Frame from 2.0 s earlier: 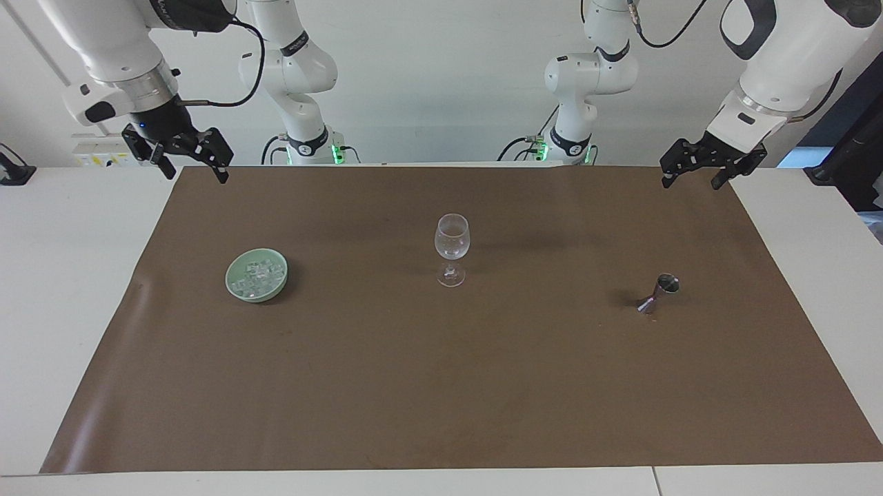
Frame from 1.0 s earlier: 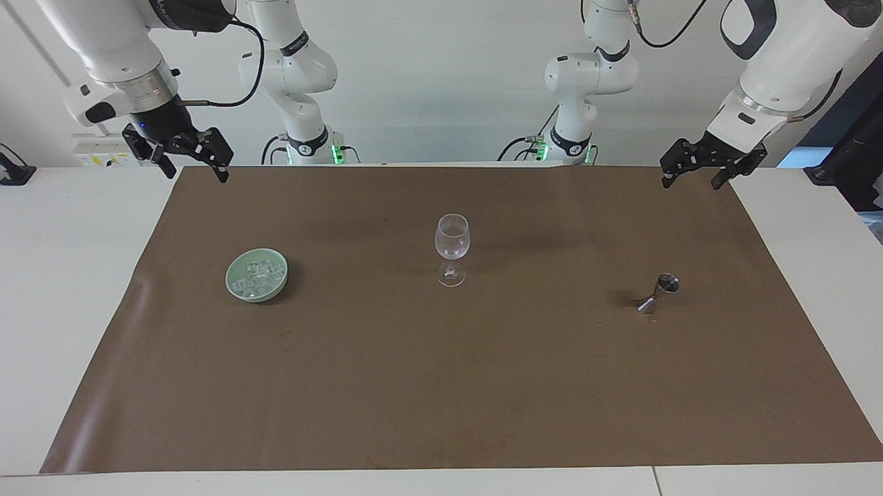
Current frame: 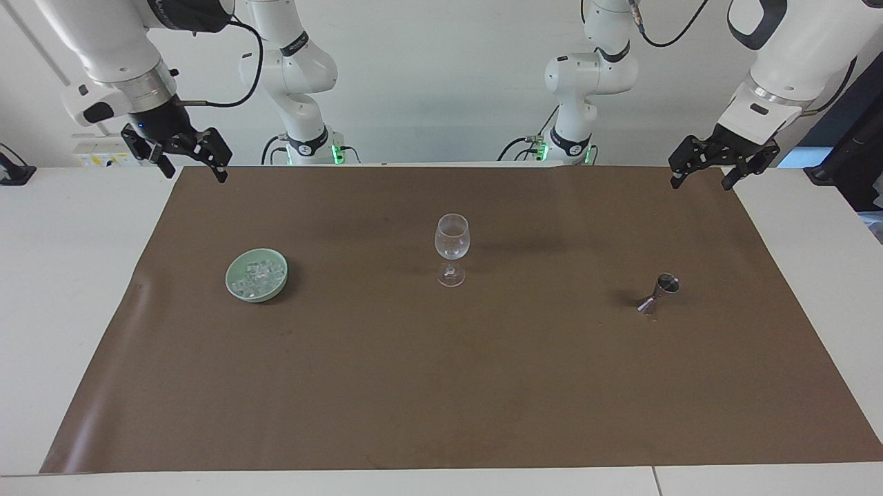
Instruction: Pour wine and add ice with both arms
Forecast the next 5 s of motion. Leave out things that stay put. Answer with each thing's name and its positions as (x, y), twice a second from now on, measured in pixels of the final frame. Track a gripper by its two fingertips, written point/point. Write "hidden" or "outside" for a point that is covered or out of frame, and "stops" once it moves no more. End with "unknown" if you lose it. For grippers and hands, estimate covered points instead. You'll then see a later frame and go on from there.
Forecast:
robot's left gripper: (677, 184)/(724, 185) (674, 184)/(721, 185) (677, 191)/(724, 192) (694, 243)/(738, 241) (705, 287)/(734, 271) (711, 314)/(714, 282) (712, 318)/(701, 285) (697, 312)/(679, 278) (686, 312)/(664, 279) (676, 307)/(652, 276) (666, 312)/(639, 283)
robot's right gripper: (173, 175)/(221, 179) (176, 173)/(225, 177) (177, 172)/(226, 176) (177, 171)/(225, 176) (195, 195)/(241, 197) (220, 229)/(262, 227) (227, 252)/(267, 250) stops

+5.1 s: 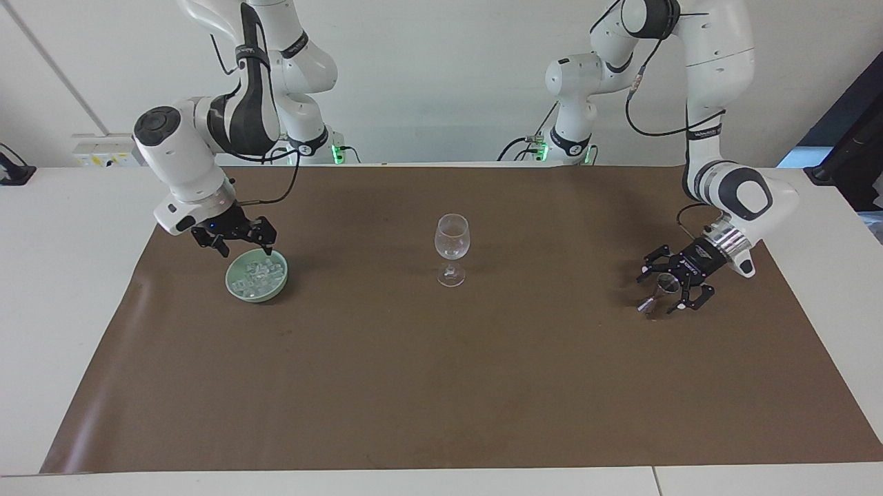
metal jigger: (658, 293) (658, 293) (658, 295) (661, 291) (655, 273) (619, 247) (553, 229) (505, 225) (495, 226) (490, 229) (487, 229)
robot's left gripper: (668, 312)/(640, 284) (669, 313)/(640, 285) (659, 308)/(648, 298) (661, 305)/(654, 299) (662, 285)/(654, 278) (617, 257)/(610, 249) (548, 241)/(544, 233) (505, 235)/(503, 228) (495, 237)/(493, 230) (490, 239)/(489, 232) (486, 237)/(487, 231)
robot's right gripper: (228, 255)/(268, 253) (231, 259)/(271, 258) (238, 270)/(270, 267) (242, 274)/(270, 271) (247, 275)/(271, 273) (249, 276)/(273, 274) (249, 276)/(273, 274) (256, 277)/(268, 276) stops

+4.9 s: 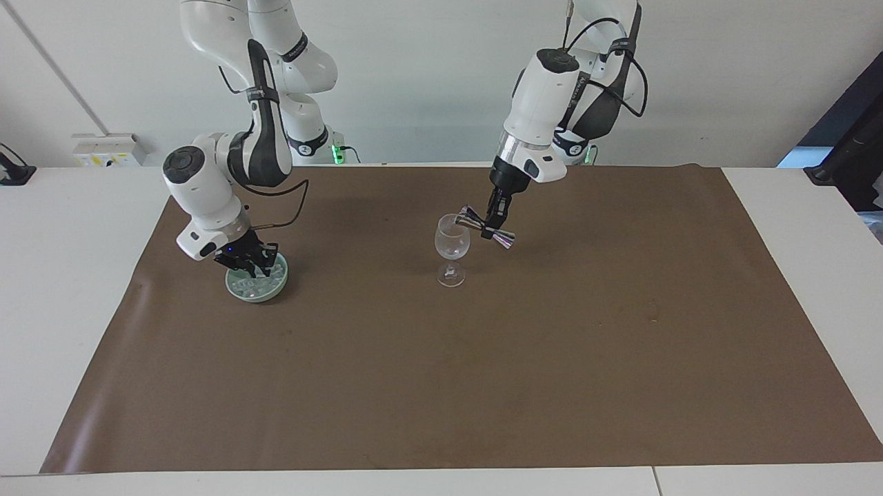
metal jigger: (487, 229) (487, 228) (485, 222) (479, 220) (480, 220) (483, 220) (500, 230) (569, 248) (639, 266) (688, 291) (674, 298)
clear ice cube: (259, 273) (254, 269) (247, 261) (241, 235) (257, 220) (288, 212) (348, 205) (419, 199) (451, 210) (459, 220) (457, 220)
robot's left gripper: (486, 237)/(487, 231) (489, 236)/(491, 231) (485, 231)/(489, 227) (481, 229)/(485, 225) (480, 229)/(485, 225) (483, 230)/(487, 226) (496, 239)/(497, 233) (568, 260)/(564, 252) (652, 279)/(644, 271) (689, 302)/(681, 294) (675, 312)/(667, 305)
robot's right gripper: (255, 276)/(266, 275) (250, 273)/(261, 272) (243, 266)/(255, 265) (235, 239)/(248, 237) (252, 220)/(265, 218) (285, 215)/(298, 214) (343, 209)/(356, 208) (412, 203)/(425, 202) (444, 228)/(457, 228) (454, 226)/(466, 225) (451, 226)/(464, 225)

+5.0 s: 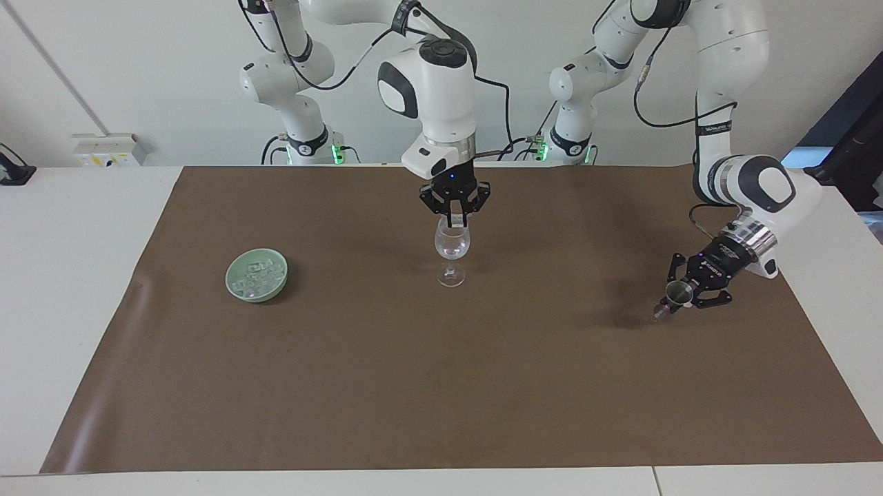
metal jigger: (673, 299) (662, 291) (652, 288) stops
clear ice cube: (457, 220) (453, 248) stops
robot's left gripper: (674, 311)/(665, 304) (662, 302)/(654, 296) (651, 300)/(643, 294) (645, 296)/(637, 290) (659, 298)/(634, 280) (669, 286)/(640, 262) (702, 276)/(689, 252) (712, 269)/(721, 247) (694, 252)/(724, 239) (673, 229)/(713, 223) (681, 198)/(725, 196)
robot's right gripper: (451, 226)/(464, 225) (448, 223)/(465, 222) (414, 219)/(434, 220) (283, 211)/(316, 213) (215, 205)/(265, 211) (197, 169)/(247, 174) (179, 172)/(228, 177) (181, 182)/(229, 186) (179, 183)/(228, 187) (173, 179)/(222, 183) (165, 172)/(212, 175)

